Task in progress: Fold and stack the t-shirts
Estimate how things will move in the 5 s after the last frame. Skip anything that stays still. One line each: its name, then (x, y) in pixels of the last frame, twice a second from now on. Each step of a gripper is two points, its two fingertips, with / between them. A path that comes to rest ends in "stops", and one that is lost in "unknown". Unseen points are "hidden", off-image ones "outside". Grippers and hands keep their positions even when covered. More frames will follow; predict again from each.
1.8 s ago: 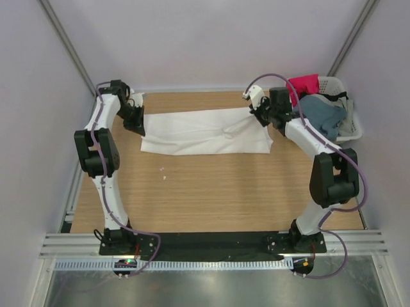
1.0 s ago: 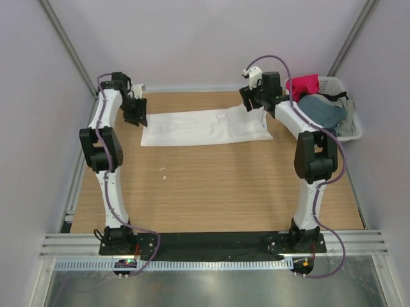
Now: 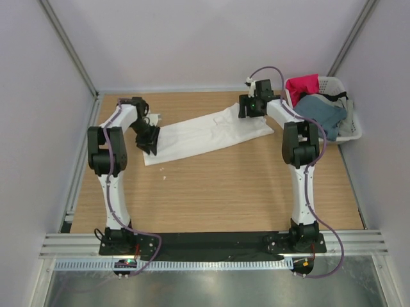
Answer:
white t-shirt: (207, 134) (206, 141) (207, 143) (205, 143) (204, 145) (208, 148) (209, 150) (209, 149) (209, 149) (213, 147) (217, 145)
robot's left gripper: (152, 155)/(157, 155) (169, 177)/(175, 179) (164, 158)/(169, 162) (164, 162)/(168, 166) (167, 174)/(171, 178) (187, 187)/(190, 193) (186, 172)/(192, 186) (200, 170)/(209, 189) (202, 192)/(210, 207) (214, 192)/(222, 206) (224, 189)/(232, 203)
robot's right gripper: (239, 116)/(250, 115) (227, 109)/(238, 106) (241, 104)/(254, 103) (242, 125)/(254, 125) (238, 120)/(249, 120) (229, 111)/(240, 110) (231, 111)/(242, 110) (237, 126)/(248, 126) (236, 125)/(247, 126) (231, 115)/(242, 115) (226, 113)/(237, 113)

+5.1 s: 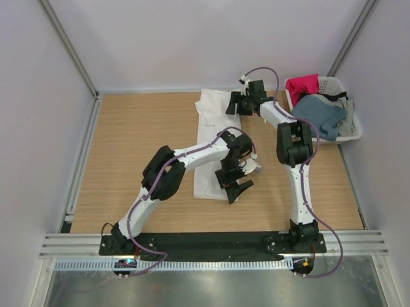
white t-shirt: (217, 145) (217, 145) (217, 145) (217, 145) (217, 145) (217, 145) (217, 145) (217, 142) (217, 132) (217, 123) (216, 121)
robot's left gripper: (224, 189)/(232, 203) (220, 186)/(228, 202) (191, 140)/(208, 150) (185, 181)/(202, 176) (185, 189)/(198, 184) (191, 193)/(202, 189) (195, 194)/(202, 192) (199, 194)/(199, 194) (197, 156)/(197, 156) (201, 137)/(201, 137) (199, 122)/(199, 122)
robot's right gripper: (226, 113)/(236, 113) (225, 112)/(238, 111) (250, 107)/(262, 113) (240, 183)/(251, 192) (235, 190)/(245, 197) (230, 184)/(239, 191) (231, 190)/(238, 195) (233, 196)/(233, 196) (233, 159)/(233, 159) (232, 132)/(232, 132) (232, 127)/(232, 127)

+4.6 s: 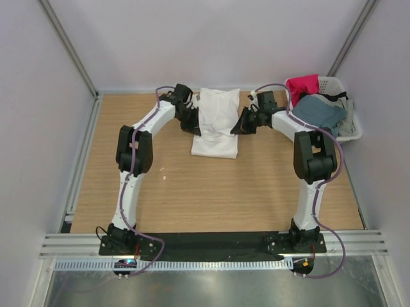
white t-shirt: (217, 123) (215, 120) (216, 120) (216, 120) (216, 120) (215, 123) (217, 131) (217, 137) (216, 136) (216, 140) (216, 126)
robot's left gripper: (200, 134)/(200, 134) (196, 121)/(203, 121) (182, 127)/(197, 126) (186, 152)/(199, 146) (192, 149)/(200, 144) (196, 151)/(196, 151) (195, 148)/(195, 148) (195, 157)/(195, 157) (195, 153)/(195, 153) (196, 141)/(196, 141) (197, 117)/(198, 117)
robot's right gripper: (232, 132)/(232, 132) (232, 124)/(232, 124) (233, 133)/(242, 137) (230, 151)/(237, 156) (228, 148)/(234, 153) (231, 153)/(232, 153) (238, 152)/(238, 152) (240, 159)/(240, 159) (238, 148)/(239, 148) (237, 147)/(237, 147) (235, 119)/(236, 120)

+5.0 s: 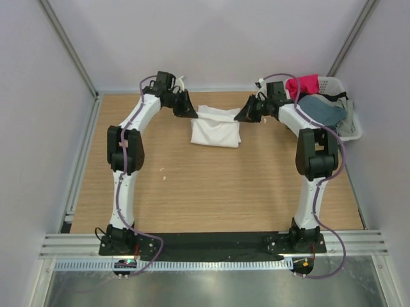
white t-shirt: (216, 127) (220, 119) (220, 119) (220, 119) (220, 119) (219, 120) (220, 142) (219, 145) stops
robot's left gripper: (197, 117)/(198, 116) (187, 100)/(201, 97) (187, 104)/(198, 102) (190, 114)/(200, 112) (191, 115)/(200, 113) (188, 118)/(197, 114) (188, 129)/(194, 123) (189, 137)/(198, 136) (190, 133)/(198, 133) (195, 138)/(203, 139) (196, 140)/(204, 141)
robot's right gripper: (235, 119)/(236, 119) (234, 107)/(246, 110) (237, 106)/(249, 107) (238, 111)/(248, 112) (222, 100)/(232, 100) (209, 119)/(218, 120) (210, 140)/(219, 141) (226, 118)/(237, 116) (238, 127)/(249, 125) (237, 131)/(247, 130) (237, 136)/(245, 135)

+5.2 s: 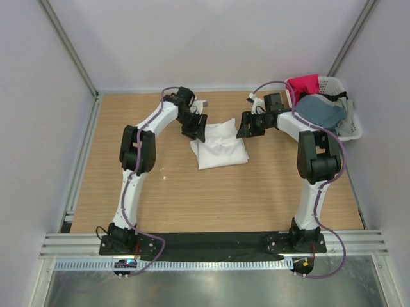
white t-shirt: (219, 145) (219, 145) (219, 145) (219, 145) (219, 146) (218, 145) (216, 137) (211, 128) (210, 119) stops
robot's left gripper: (197, 140)/(205, 141) (191, 134)/(200, 137) (199, 135)/(206, 138) (199, 139)/(205, 141) (202, 141)/(202, 141) (201, 138)/(201, 138) (197, 132)/(197, 132) (189, 114)/(189, 114) (192, 100)/(193, 100) (178, 93)/(193, 97) (187, 112)/(198, 111)
robot's right gripper: (237, 137)/(245, 136) (237, 138)/(245, 137) (237, 137)/(244, 136) (236, 140)/(242, 139) (236, 138)/(238, 138) (234, 133)/(235, 133) (232, 122)/(232, 122) (223, 110)/(224, 110) (227, 103)/(227, 102) (228, 95)/(238, 93) (217, 111)/(223, 116)

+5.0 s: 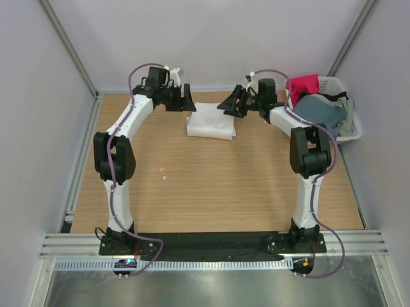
white t-shirt: (211, 120) (211, 120) (211, 120) (211, 120) (211, 120) (211, 120) (212, 120) (211, 121) (203, 125) (192, 129) (152, 131)
robot's left gripper: (185, 110)/(196, 110) (207, 124)/(211, 116) (210, 128)/(214, 119) (212, 132)/(216, 123) (207, 117)/(210, 109) (182, 115)/(190, 109) (182, 122)/(190, 116) (196, 121)/(203, 116) (198, 122)/(199, 121) (174, 128)/(174, 128) (125, 130)/(126, 130)
robot's right gripper: (218, 108)/(223, 112) (213, 110)/(216, 117) (212, 119)/(215, 126) (212, 116)/(216, 123) (214, 118)/(218, 125) (214, 119)/(219, 126) (215, 119)/(219, 126) (215, 120)/(219, 127) (216, 121)/(221, 127) (236, 96)/(244, 98) (244, 107)/(254, 107)

